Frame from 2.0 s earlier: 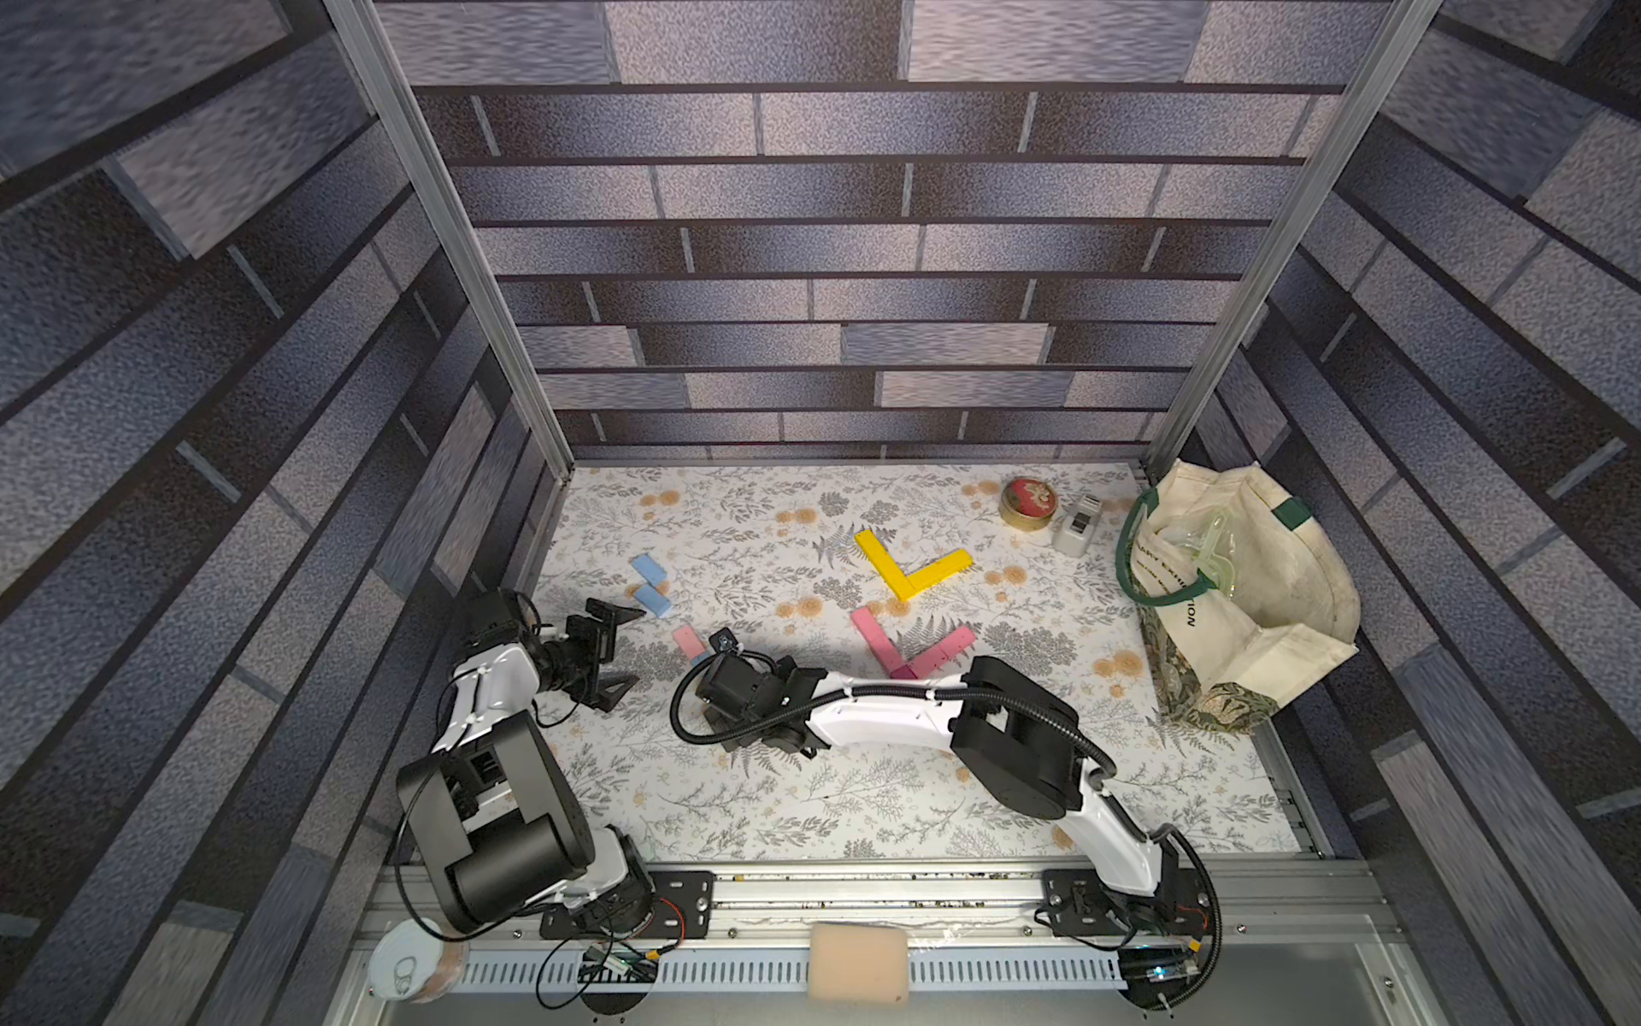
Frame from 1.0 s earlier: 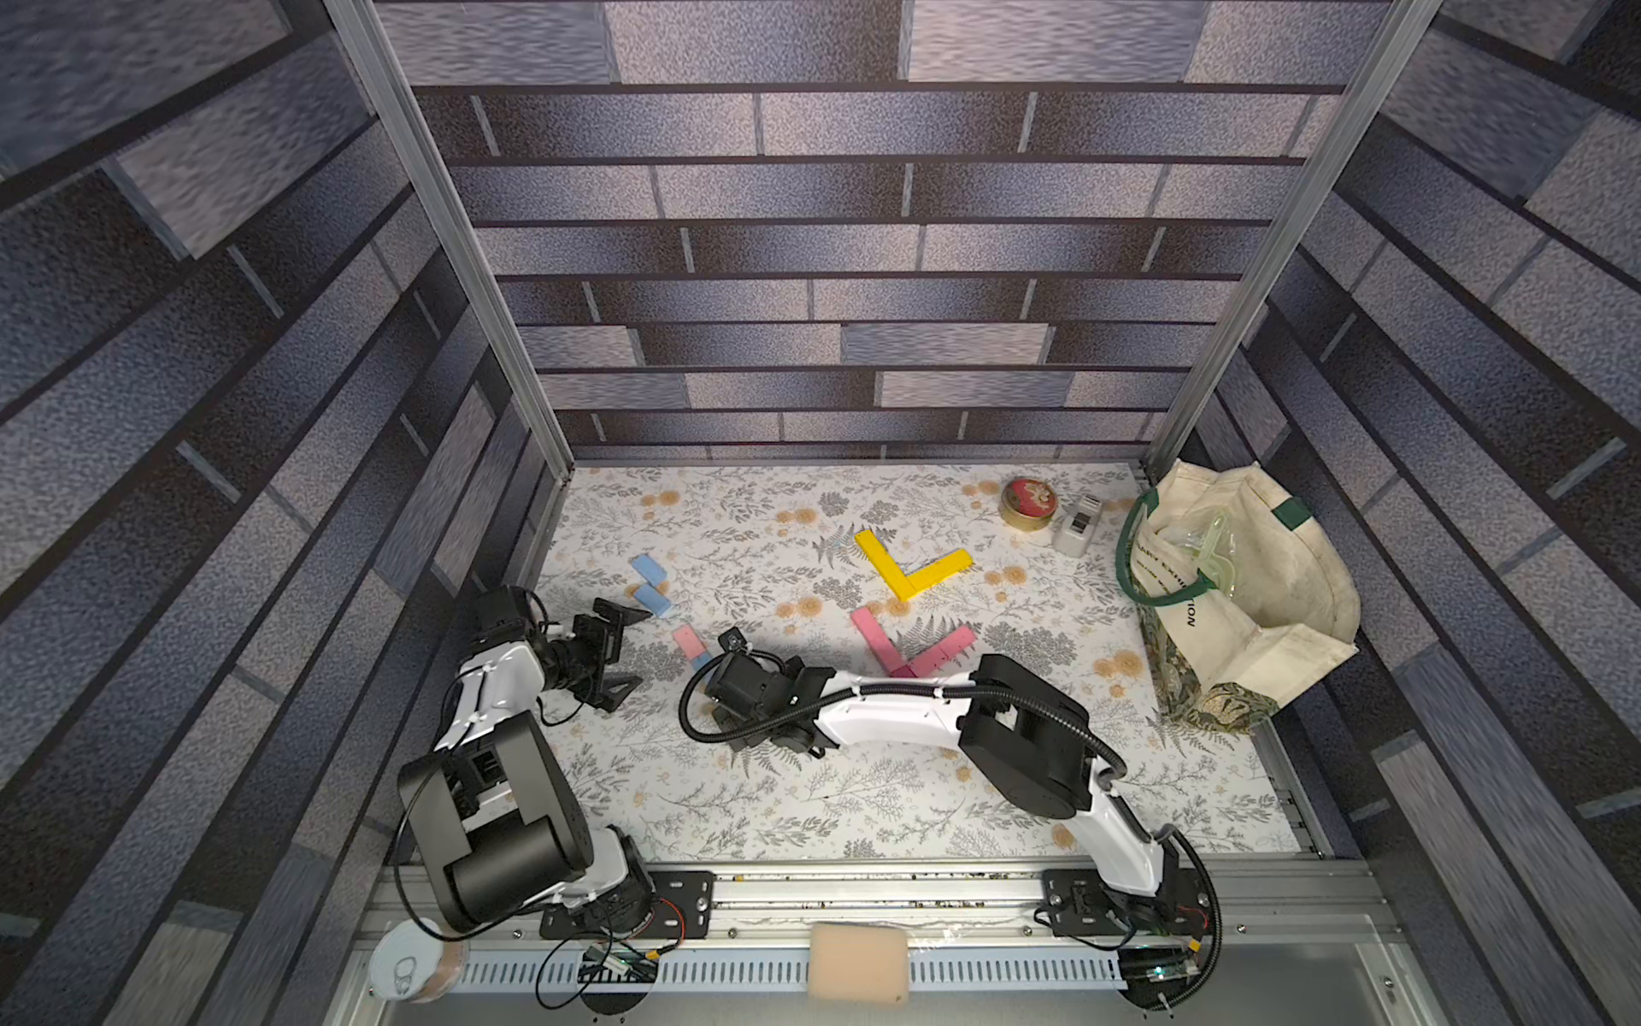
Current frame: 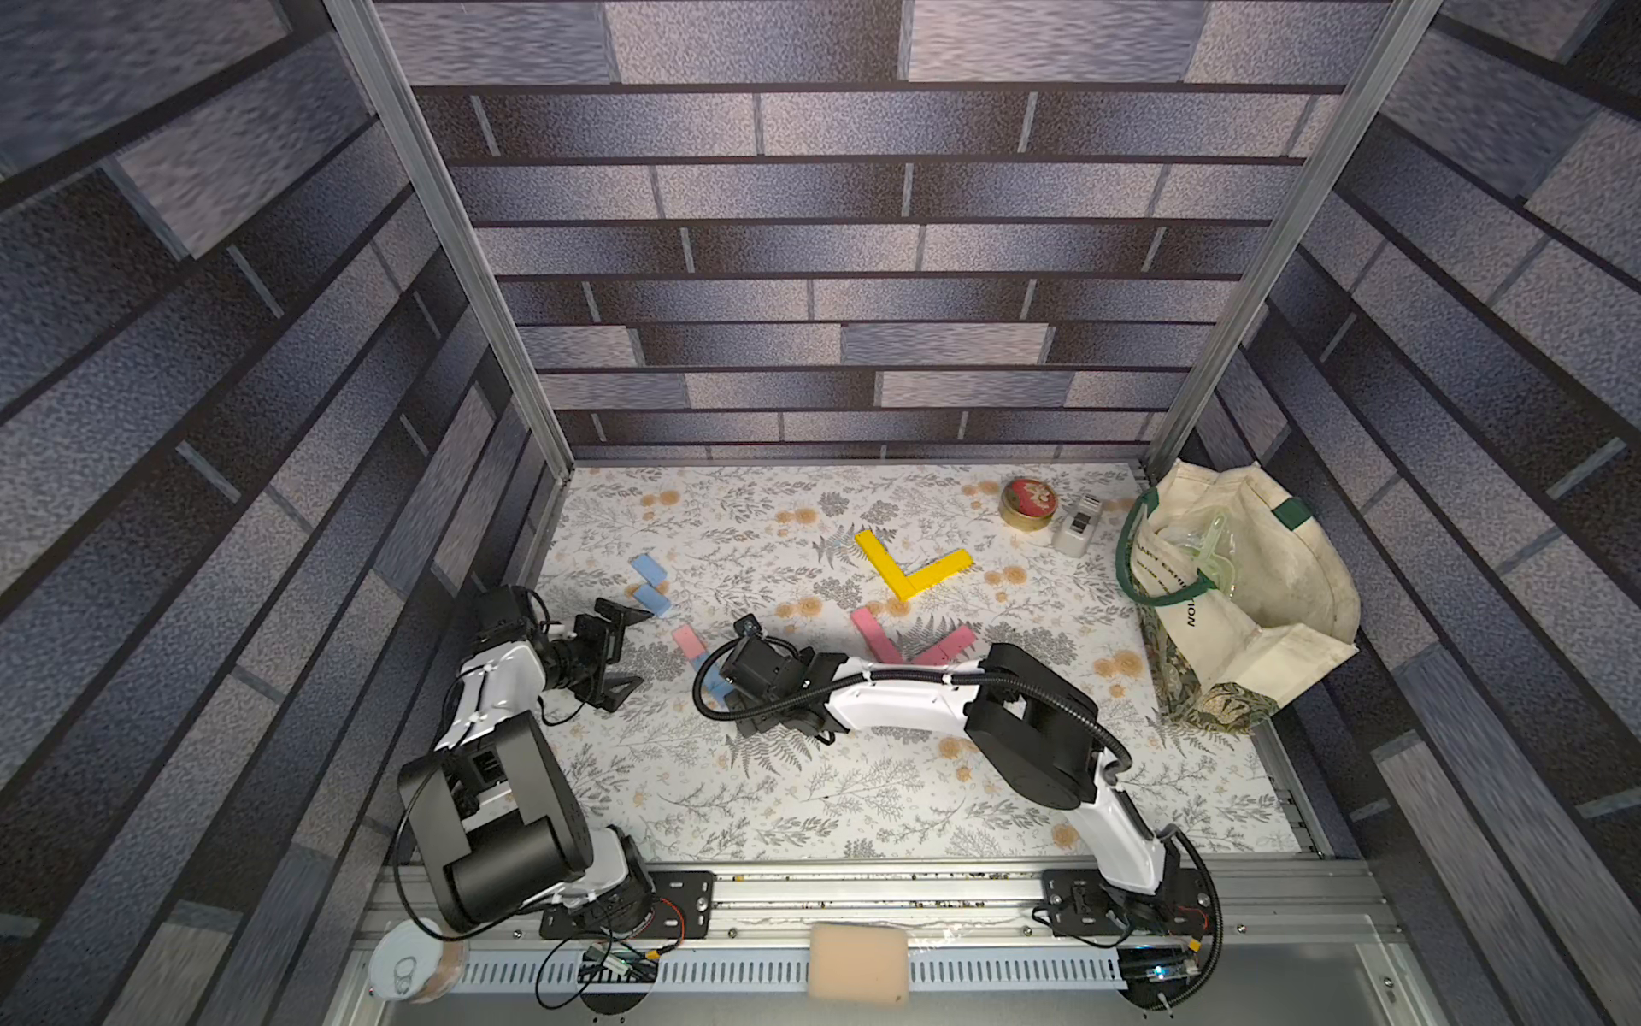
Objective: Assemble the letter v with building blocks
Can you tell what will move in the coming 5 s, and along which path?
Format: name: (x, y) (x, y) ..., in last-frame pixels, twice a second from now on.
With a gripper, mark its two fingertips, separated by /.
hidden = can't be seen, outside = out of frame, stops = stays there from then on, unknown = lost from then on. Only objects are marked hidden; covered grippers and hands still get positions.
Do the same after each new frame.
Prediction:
light blue block: (651, 600) (651, 600) (651, 600) (655, 599) (751, 575) (771, 639) (781, 664) (782, 664) hidden (756, 672) (749, 675)
robot's left gripper: (641, 677)/(651, 615) (630, 629)/(664, 581) (634, 619)/(670, 592) (639, 605)/(654, 597) (743, 563)/(762, 564) (780, 641)/(795, 651) (760, 644)/(800, 675) (777, 649)/(808, 665) (750, 656)/(766, 668) (748, 666)/(762, 680) (742, 668)/(759, 686)
robot's right gripper: (740, 702)/(793, 671) (765, 624)/(823, 597) (797, 607)/(856, 579) (808, 593)/(869, 566) (874, 567)/(940, 555) (953, 560)/(1021, 564) (942, 576)/(1008, 579) (945, 572)/(1012, 576) (934, 576)/(999, 581) stops

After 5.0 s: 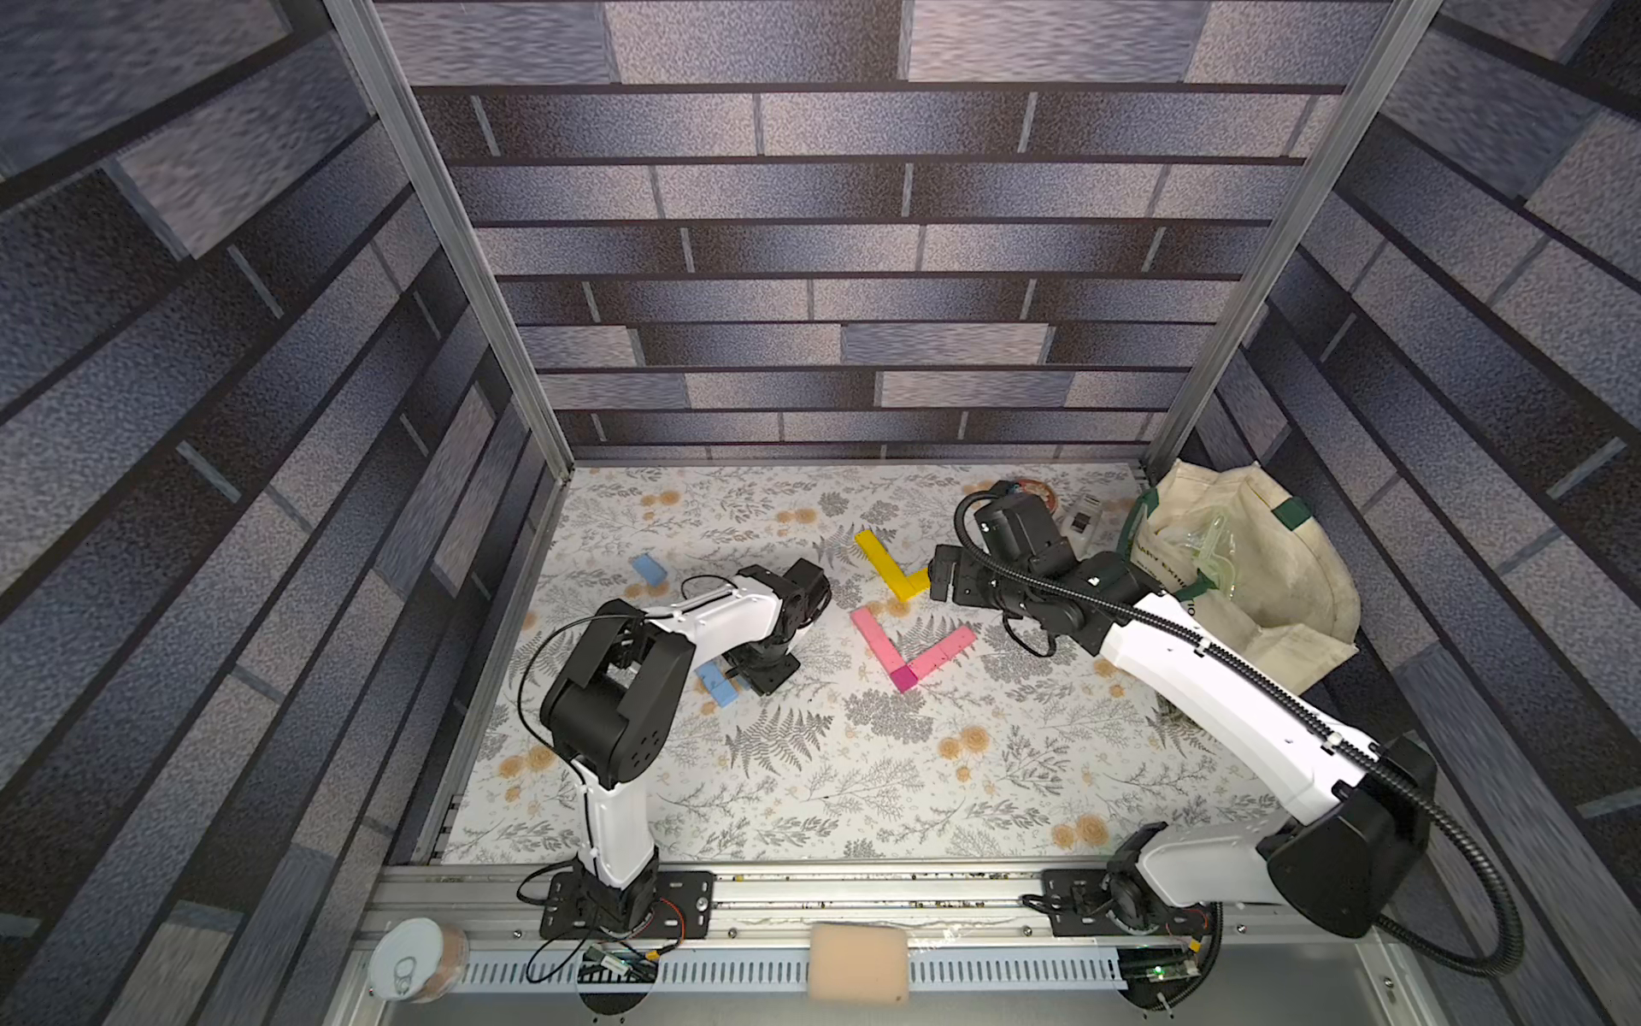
robot's left gripper: (742, 668)/(759, 686) (743, 671)/(756, 686) (733, 676)/(748, 693) (733, 669)/(749, 689) (707, 559)/(764, 586) (626, 587)/(674, 552) (628, 563)/(662, 540) (669, 555)/(676, 554) (733, 550)/(758, 560) (621, 557)/(669, 559) (651, 572)/(674, 571)
robot's right gripper: (931, 568)/(996, 576) (931, 567)/(996, 577) (928, 566)/(993, 576) (926, 567)/(990, 577) (926, 565)/(990, 575) (926, 570)/(990, 580) (936, 572)/(1001, 580) (945, 567)/(1011, 575) (974, 557)/(1043, 568) (966, 562)/(1034, 573) (959, 566)/(1026, 576)

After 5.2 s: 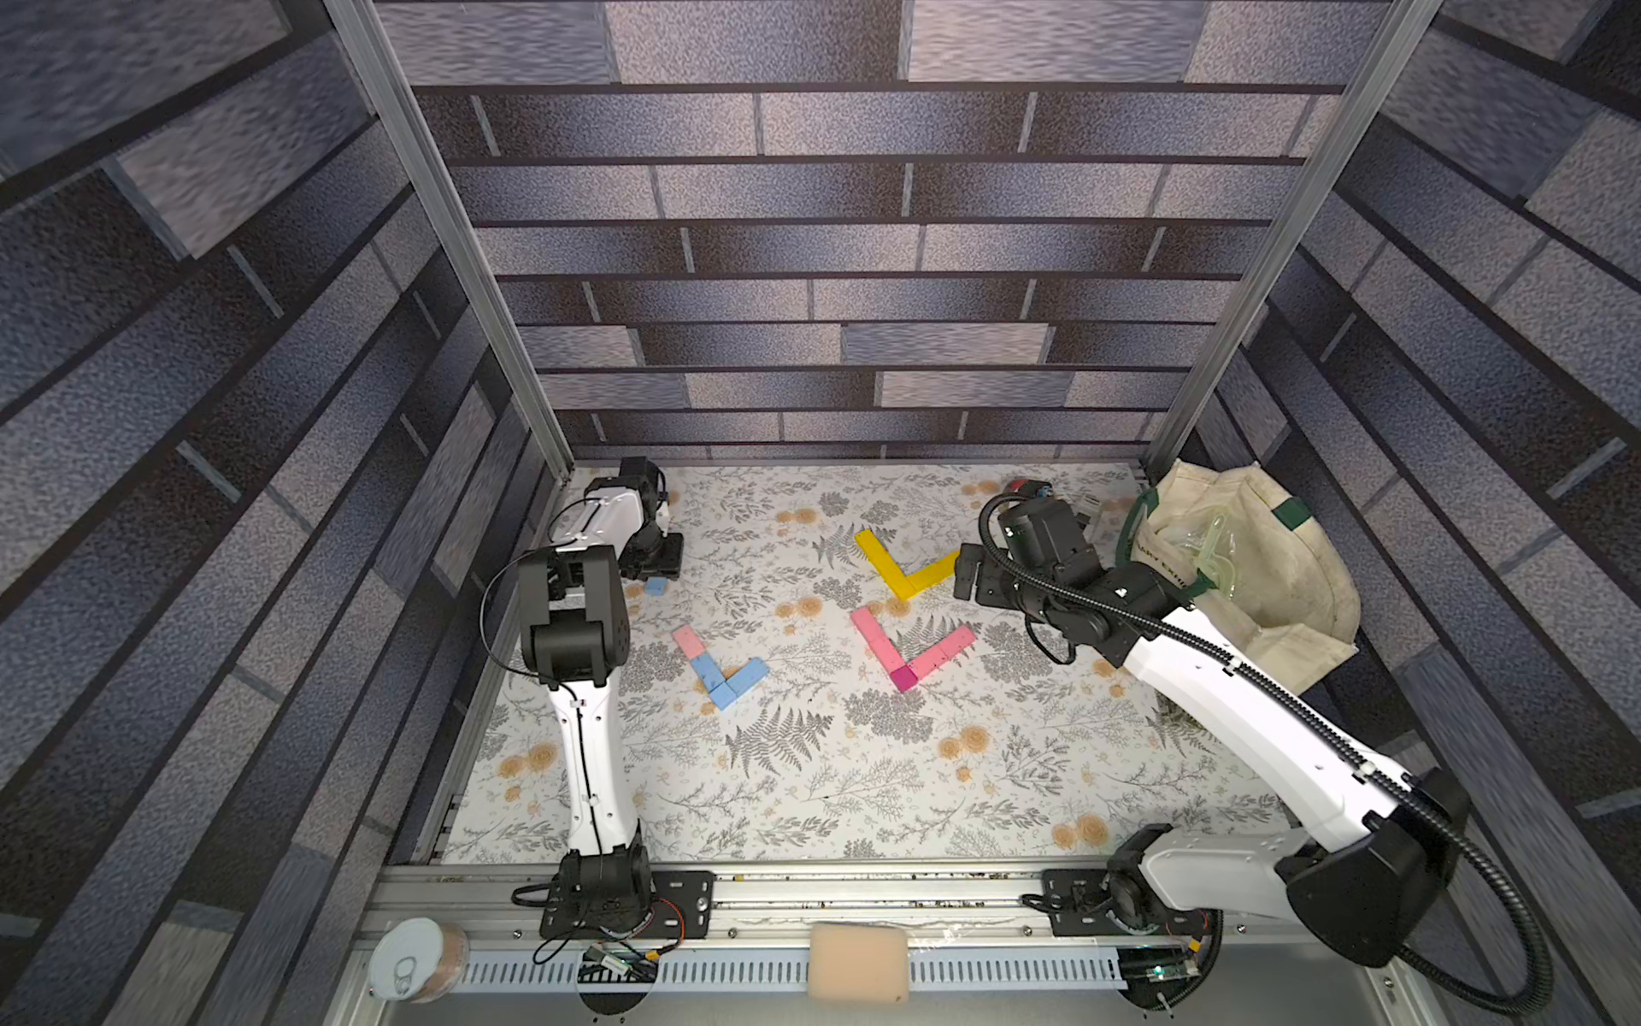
light blue block: (656, 582) (717, 597) (783, 612) (785, 633) (778, 647) stops
robot's left gripper: (647, 577)/(674, 577) (659, 578)/(675, 578) (784, 610)/(799, 618) (779, 631)/(793, 641) (774, 645)/(788, 655) (769, 647)/(782, 658) (768, 649)/(782, 660) (765, 647)/(781, 661) (757, 622)/(792, 648) (697, 667)/(756, 647) (712, 741)/(752, 693)

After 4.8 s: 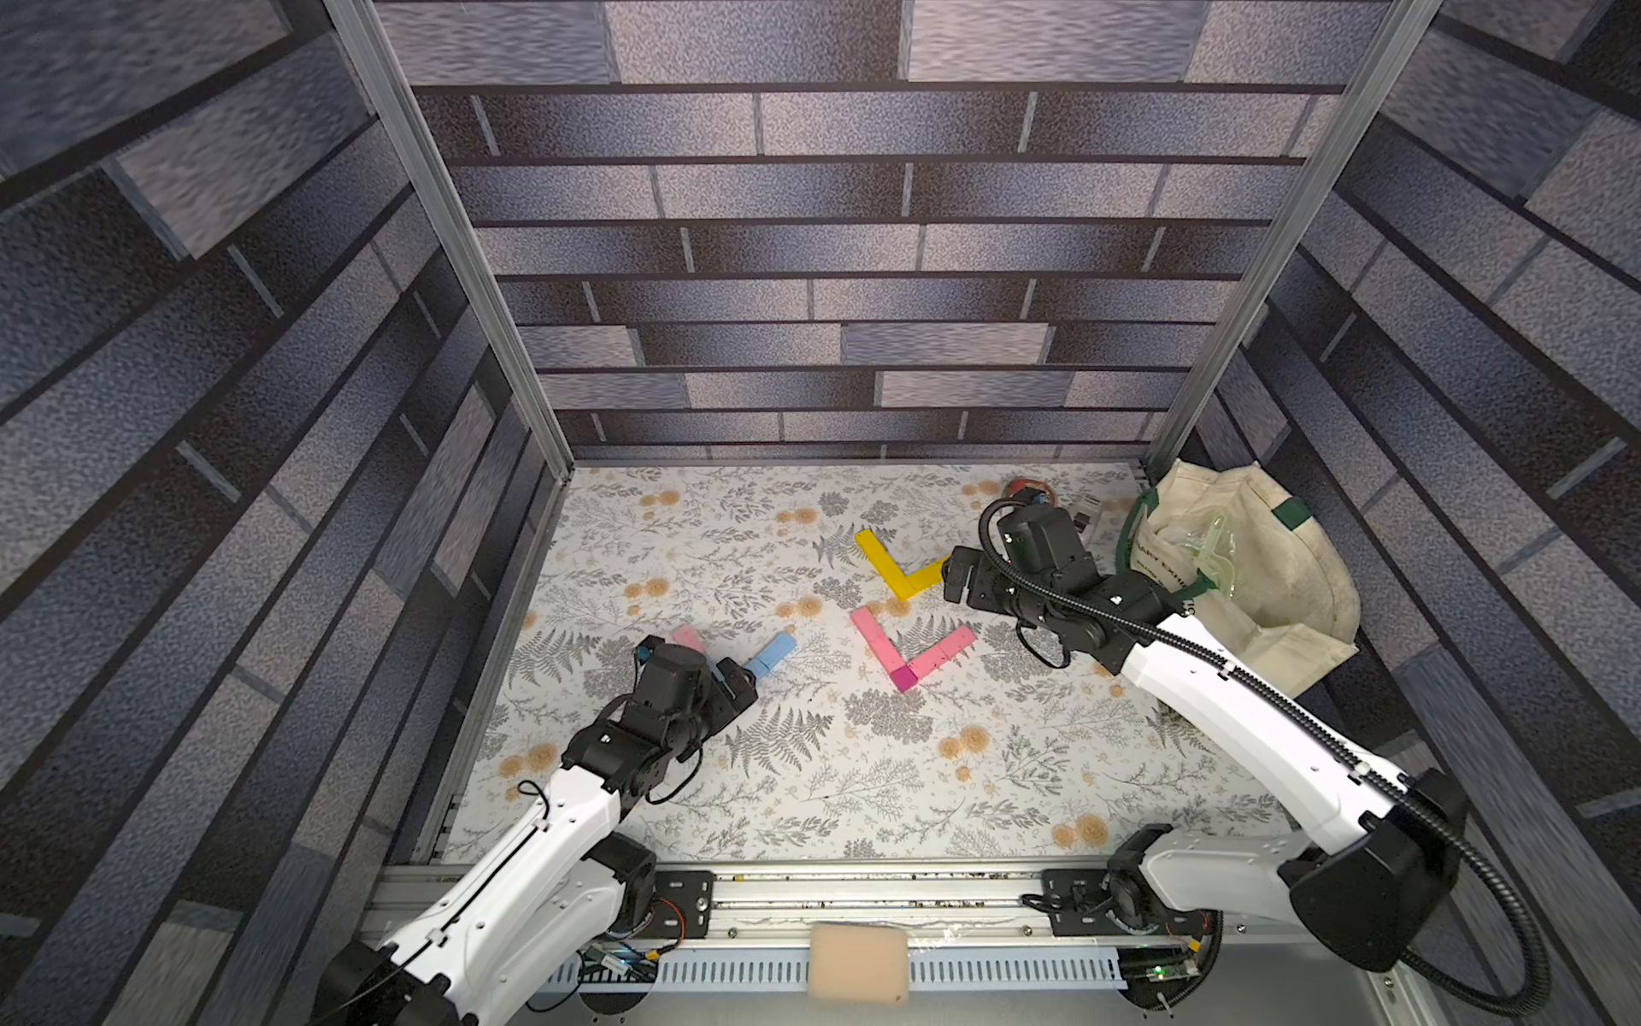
robot's left gripper: (705, 718)/(752, 678) (718, 729)/(752, 678) (717, 719)/(750, 669) (711, 714)/(744, 663) (712, 709)/(745, 659) (712, 704)/(746, 656) (710, 702)/(743, 654) (712, 699)/(745, 651) (673, 714)/(711, 663) (551, 646)/(601, 597) (552, 645)/(606, 607)
robot's right gripper: (946, 567)/(1009, 581) (948, 575)/(1011, 589) (949, 576)/(1012, 590) (949, 576)/(1012, 590) (950, 576)/(1013, 590) (950, 576)/(1013, 590) (950, 576)/(1013, 590) (950, 576)/(1013, 591) (957, 569)/(1024, 576) (1093, 589)/(1162, 607) (1066, 602)/(1129, 615)

